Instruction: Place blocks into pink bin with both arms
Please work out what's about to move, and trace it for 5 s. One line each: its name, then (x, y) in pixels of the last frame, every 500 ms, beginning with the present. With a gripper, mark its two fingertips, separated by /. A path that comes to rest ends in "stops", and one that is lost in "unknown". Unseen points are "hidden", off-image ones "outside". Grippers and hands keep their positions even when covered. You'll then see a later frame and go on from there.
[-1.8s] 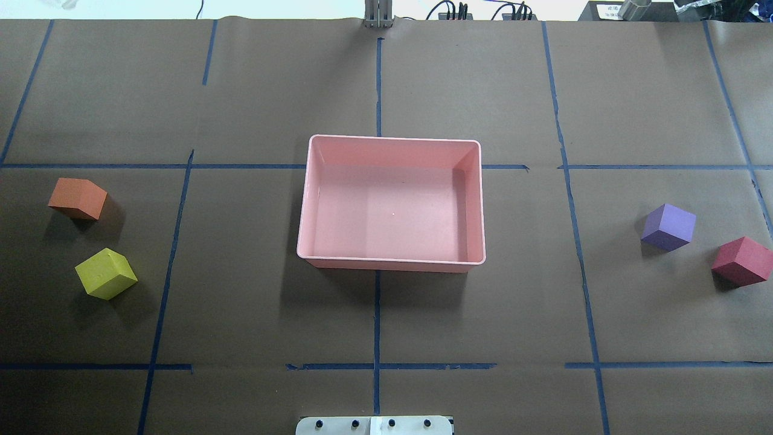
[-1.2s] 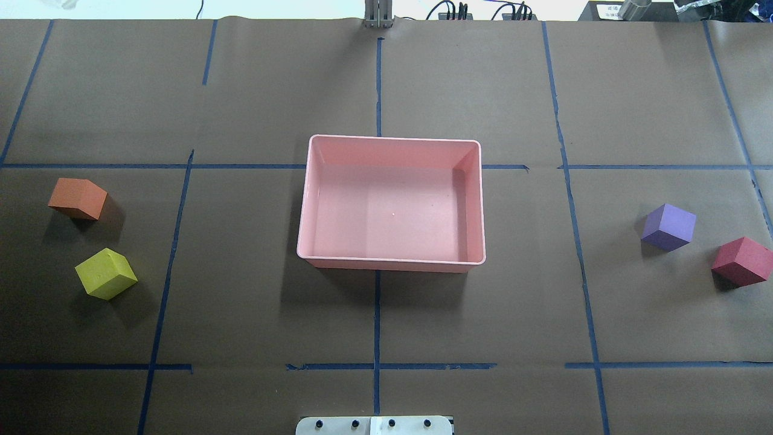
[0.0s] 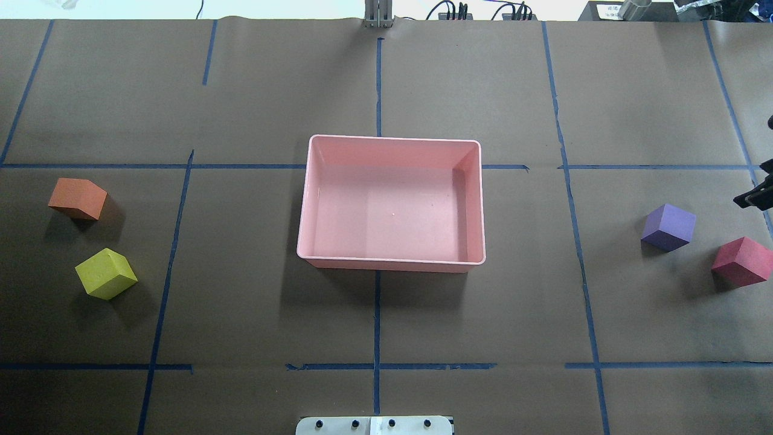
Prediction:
purple block: (668, 227) (668, 227) (668, 227) (661, 223) (653, 219) (636, 205) (559, 167) (461, 170) (403, 210) (405, 197) (406, 188)
robot's left gripper: outside outside outside outside outside outside outside outside outside outside/(22, 181) (34, 190)/(73, 199)
robot's right gripper: (741, 202)/(766, 171) (703, 224)/(720, 189) (685, 239)/(700, 204) (672, 248)/(686, 214) (657, 240)/(670, 214) (622, 212)/(643, 197) (540, 166)/(571, 164) (443, 164)/(477, 169) (391, 175)/(437, 186) (443, 159)/(495, 163) (516, 127)/(568, 125)

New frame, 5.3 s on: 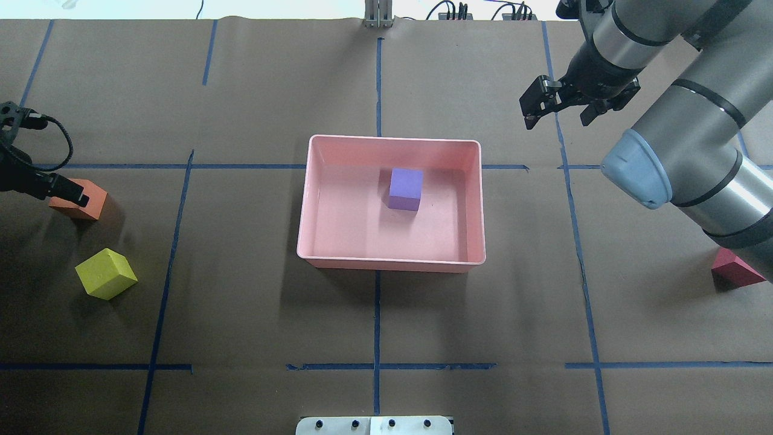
orange block: (77, 198) (80, 199) (93, 186) (120, 148) (195, 148) (293, 173) (327, 203) (330, 225) stops
red block: (743, 261) (743, 261) (743, 261) (743, 261) (743, 261) (743, 261) (743, 261) (743, 261) (743, 261) (743, 261) (728, 254)
robot's left gripper: (46, 195)/(85, 202) (64, 200)/(102, 207) (86, 195)/(110, 201) (107, 155)/(134, 158) (175, 121)/(207, 119) (288, 166)/(322, 163) (308, 185)/(361, 181) (309, 186)/(361, 182) (311, 190)/(363, 187) (309, 192)/(361, 189) (304, 193)/(356, 190)
robot's right gripper: (529, 125)/(580, 122) (536, 131)/(587, 126) (543, 137)/(592, 129) (572, 142)/(620, 131) (677, 160)/(720, 142) outside outside outside (756, 269)/(772, 235) (746, 281)/(760, 249) (736, 274)/(748, 252)

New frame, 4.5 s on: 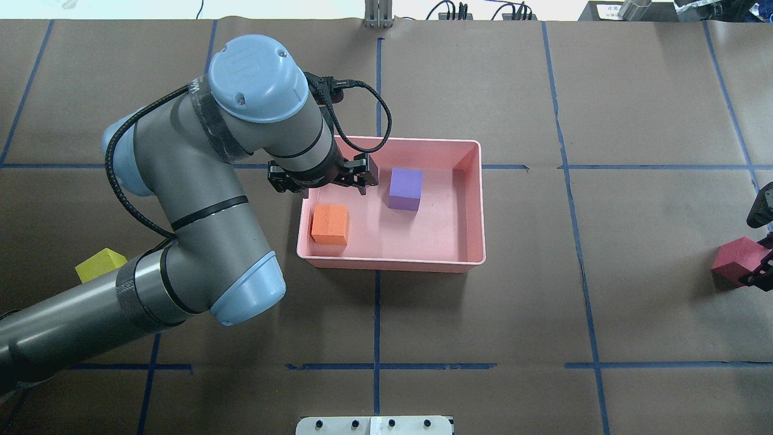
red block: (743, 261) (728, 254) (696, 224) (635, 184) (535, 173) (465, 214) (454, 243) stops
robot's left gripper: (309, 192)/(361, 189) (304, 193)/(356, 190) (247, 190)/(298, 198) (167, 173)/(212, 192) (85, 153)/(124, 181) (45, 168)/(80, 198) (47, 186)/(76, 220) (69, 221)/(92, 256) (79, 235)/(100, 270) (91, 253)/(110, 288) (104, 268)/(122, 300)
robot's right gripper: (746, 281)/(760, 249) (736, 274)/(748, 252) (696, 245)/(716, 230) (625, 186)/(654, 182) (510, 170)/(546, 175) (434, 208)/(475, 221) (431, 212)/(485, 226) (481, 180)/(538, 188) (508, 169)/(565, 175) stops

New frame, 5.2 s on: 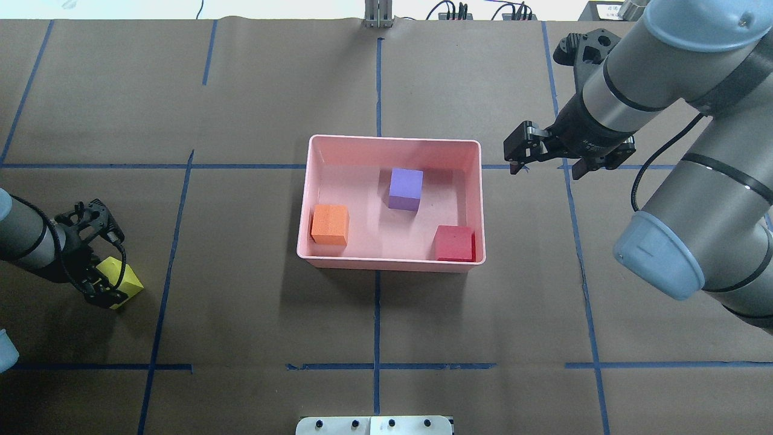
yellow block: (115, 282) (130, 274) (188, 230) (261, 199) (349, 204) (399, 218) (411, 224) stops
robot's left gripper: (108, 271)/(123, 298) (124, 265)/(135, 286) (162, 227)/(177, 245) (250, 192)/(275, 204) (350, 195)/(383, 203) (352, 200)/(403, 212) (290, 192)/(338, 208) (144, 141)/(188, 161) outside outside outside
robot's right gripper: (515, 169)/(571, 173) (560, 146)/(614, 143) (662, 132)/(707, 117) outside outside outside outside outside outside outside outside

